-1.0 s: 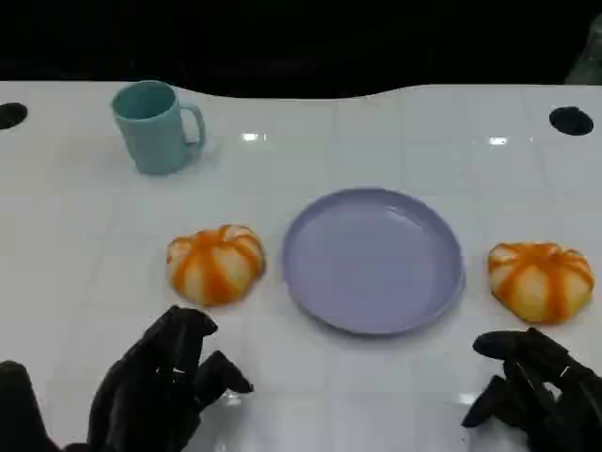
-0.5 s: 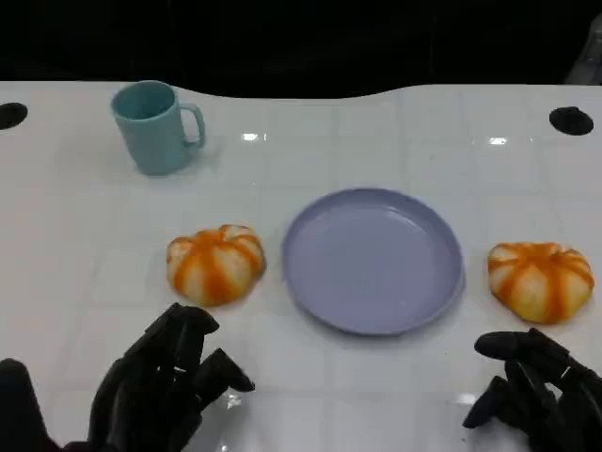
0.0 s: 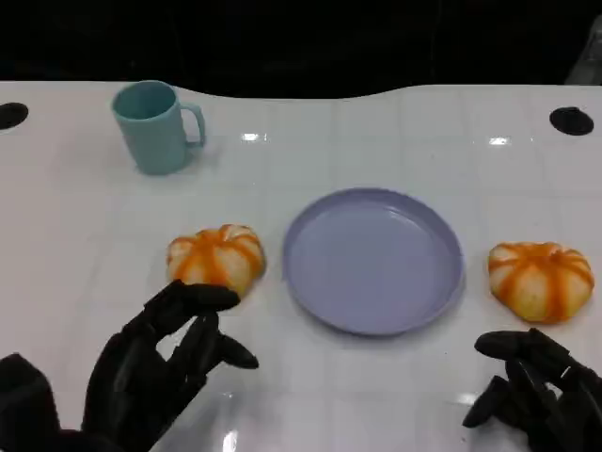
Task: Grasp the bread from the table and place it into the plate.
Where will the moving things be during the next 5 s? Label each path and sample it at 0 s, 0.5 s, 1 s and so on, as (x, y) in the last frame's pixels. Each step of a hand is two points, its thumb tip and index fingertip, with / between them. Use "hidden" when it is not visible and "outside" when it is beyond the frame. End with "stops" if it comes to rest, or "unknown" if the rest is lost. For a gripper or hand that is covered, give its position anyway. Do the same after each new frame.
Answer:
orange-striped round bread: (215, 265) (215, 265) (215, 265) (215, 265) (216, 265) (217, 264) (218, 261) (240, 223) (288, 180) (344, 192) (363, 218)
left black robot hand: (256, 364)/(237, 299) (264, 333)/(268, 232) (246, 304)/(264, 198) (234, 295)/(256, 198) (228, 296)/(249, 217) (226, 296)/(244, 232) (226, 291)/(241, 232) (244, 256)/(259, 199) (286, 218)/(302, 160) (336, 231)/(362, 173) (357, 252)/(384, 199)

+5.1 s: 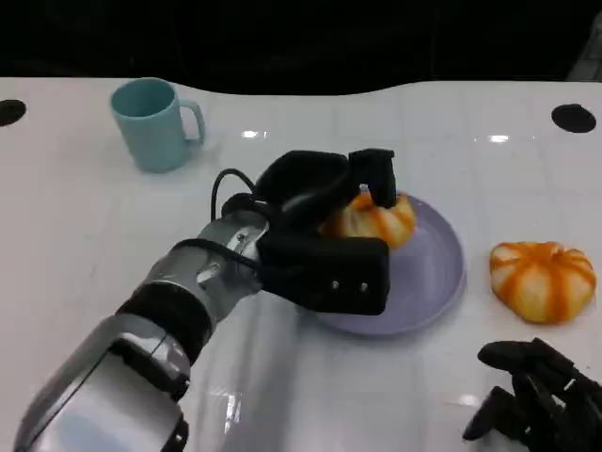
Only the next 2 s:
orange-striped round bread: (365, 224) (373, 264) (359, 280) stops
left black robot hand: (359, 257)/(387, 205) (369, 275)/(403, 215) (374, 232)/(400, 153) (335, 223)/(326, 154) (276, 321)/(242, 253)

